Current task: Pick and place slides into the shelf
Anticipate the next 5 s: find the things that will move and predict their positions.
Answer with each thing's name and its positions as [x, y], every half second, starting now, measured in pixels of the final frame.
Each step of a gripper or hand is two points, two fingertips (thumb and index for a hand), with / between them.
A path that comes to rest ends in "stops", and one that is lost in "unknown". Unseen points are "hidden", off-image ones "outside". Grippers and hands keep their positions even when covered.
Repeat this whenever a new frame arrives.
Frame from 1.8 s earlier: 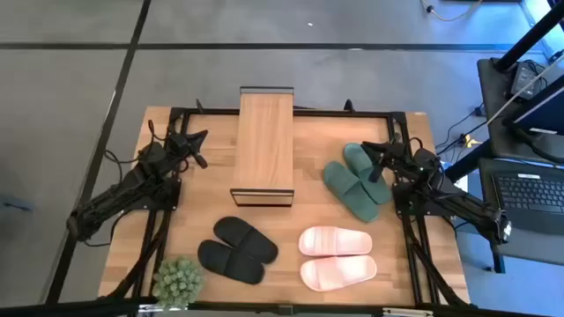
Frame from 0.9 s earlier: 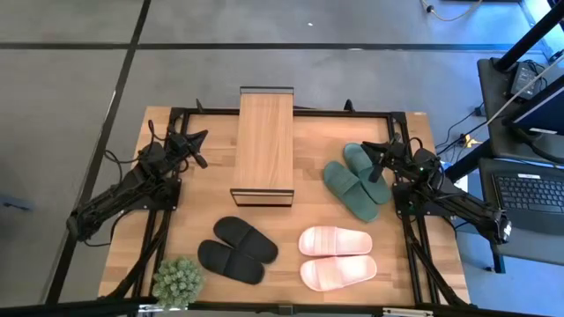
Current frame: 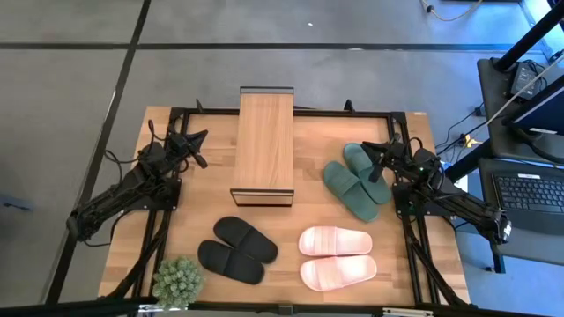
robot's right gripper: [361, 144]/[362, 142] [361, 144]/[362, 142] [361, 144]/[362, 142] [361, 145]/[362, 142] [361, 144]/[362, 142] [361, 145]/[362, 142] [361, 144]/[362, 143] [361, 144]/[363, 142] [360, 147]/[364, 139] [361, 145]/[366, 136] [358, 132]/[363, 124]

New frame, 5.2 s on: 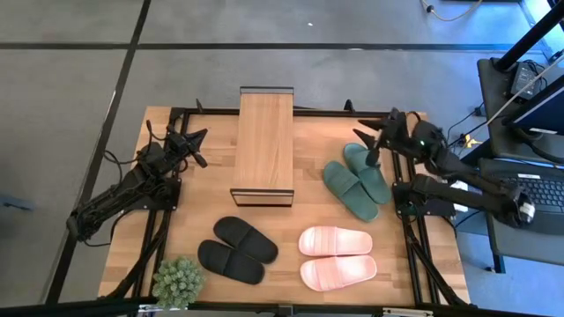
green slide sandal: [368, 173] [368, 173] [368, 173] [368, 173] [368, 173] [367, 172] [366, 168] [352, 137] [332, 123] stops
robot's right gripper: [352, 130]/[356, 121] [346, 142]/[347, 132] [363, 169]/[362, 161] [364, 172]/[364, 164] [364, 169]/[363, 161] [363, 167]/[363, 163] [364, 155]/[364, 155] [352, 124]/[352, 124] [334, 113]/[334, 113] stops

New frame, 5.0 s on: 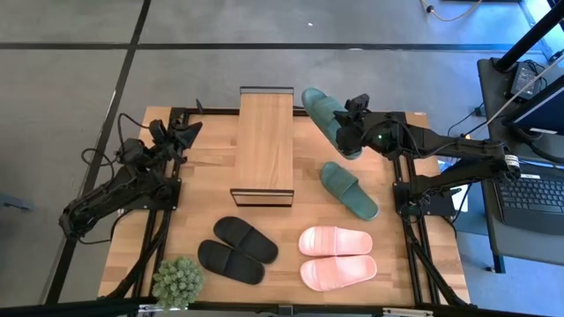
green slide sandal: [332, 123] [332, 124] [312, 134] [301, 136] [299, 138] [299, 137] [299, 136] [297, 132] [288, 114] [277, 96] [271, 98]
robot's left gripper: [203, 124]/[203, 124] [206, 127]/[205, 133] [220, 122]/[219, 123] [248, 117]/[250, 115] [265, 126]/[268, 124] [267, 127]/[270, 126] [268, 127]/[269, 127] [267, 124]/[267, 124] [255, 102]/[256, 101] [247, 93]/[248, 92] [239, 97]/[241, 97]
robot's right gripper: [334, 113]/[334, 113] [334, 115]/[334, 115] [314, 127]/[314, 127] [300, 132]/[300, 132] [299, 135]/[299, 135] [299, 135]/[299, 135] [299, 135]/[299, 135] [301, 131]/[299, 126] [309, 115]/[309, 106] stops

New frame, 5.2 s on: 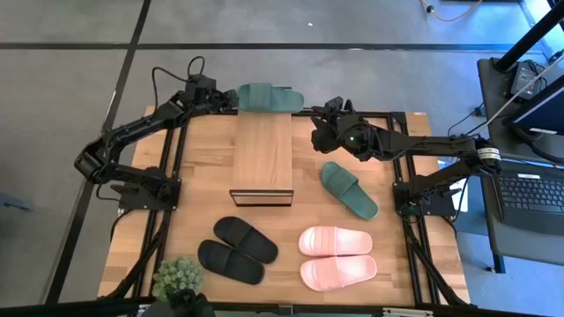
robot's left gripper: [235, 100]/[237, 99] [234, 100]/[237, 100] [234, 100]/[237, 100] [231, 100]/[237, 98] [229, 91]/[235, 90] [239, 84]/[243, 88] [255, 105]/[257, 112] stops
robot's right gripper: [312, 117]/[313, 108] [312, 117]/[313, 108] [312, 117]/[313, 108] [312, 117]/[313, 108] [312, 116]/[314, 106] [311, 93]/[317, 82] [294, 79]/[297, 68] [285, 80]/[287, 70] [277, 79]/[280, 69] [277, 81]/[280, 71] [277, 83]/[280, 73]

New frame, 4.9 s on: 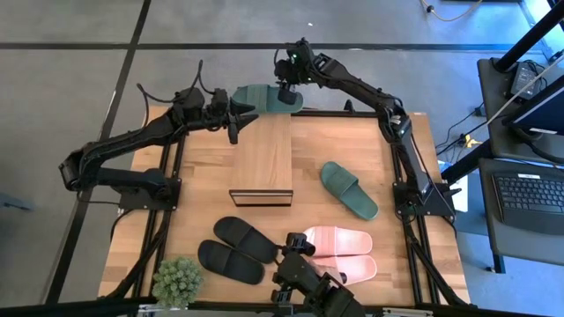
green slide sandal: [267, 100] [267, 100] [264, 105] [262, 110] stops
wooden shelf with black frame: [263, 147] [263, 147] [259, 152] [255, 157] stops
hand on the right: [300, 271]/[308, 261] [298, 275]/[306, 265] [294, 282]/[302, 272] [290, 288]/[298, 279] [292, 296]/[299, 286] [302, 304]/[309, 295] [308, 309]/[316, 300] outside outside outside outside
robot's left gripper: [255, 109]/[257, 116] [255, 109]/[257, 116] [254, 111]/[257, 118] [255, 118]/[257, 125] [254, 118]/[257, 125] [254, 116]/[257, 123] [253, 118]/[256, 124] [256, 129]/[258, 136] [257, 133]/[258, 141] [259, 140]/[260, 148] [259, 142]/[260, 150]
robot's right gripper: [277, 82]/[280, 73] [277, 86]/[280, 77] [272, 92]/[274, 83] [270, 96]/[272, 86] [269, 102]/[270, 93] [270, 96]/[272, 86] [292, 100]/[293, 89] [317, 164]/[315, 152] [337, 189]/[335, 178] [351, 193]/[349, 183] [351, 190]/[349, 180]

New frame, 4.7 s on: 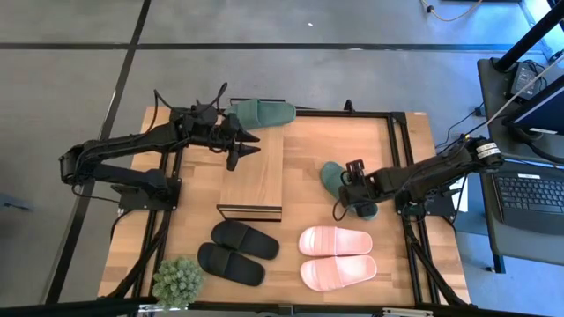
green slide sandal: [349, 190] [348, 189] [347, 188] [346, 187] [339, 169] [331, 152] [314, 146] [298, 153] stops
robot's left gripper: [259, 141]/[260, 150] [259, 142]/[260, 150] [259, 142]/[260, 150] [259, 142]/[260, 150] [259, 142]/[260, 150] [260, 141]/[262, 147] [258, 129]/[260, 131] [263, 132]/[263, 133] [269, 137]/[270, 138] stops
robot's right gripper: [351, 191]/[349, 181] [350, 190]/[347, 181] [343, 190]/[341, 181] [348, 184]/[346, 175] [346, 172]/[346, 172] [339, 146]/[339, 146] [310, 140]/[310, 140] [301, 147]/[301, 147] stops

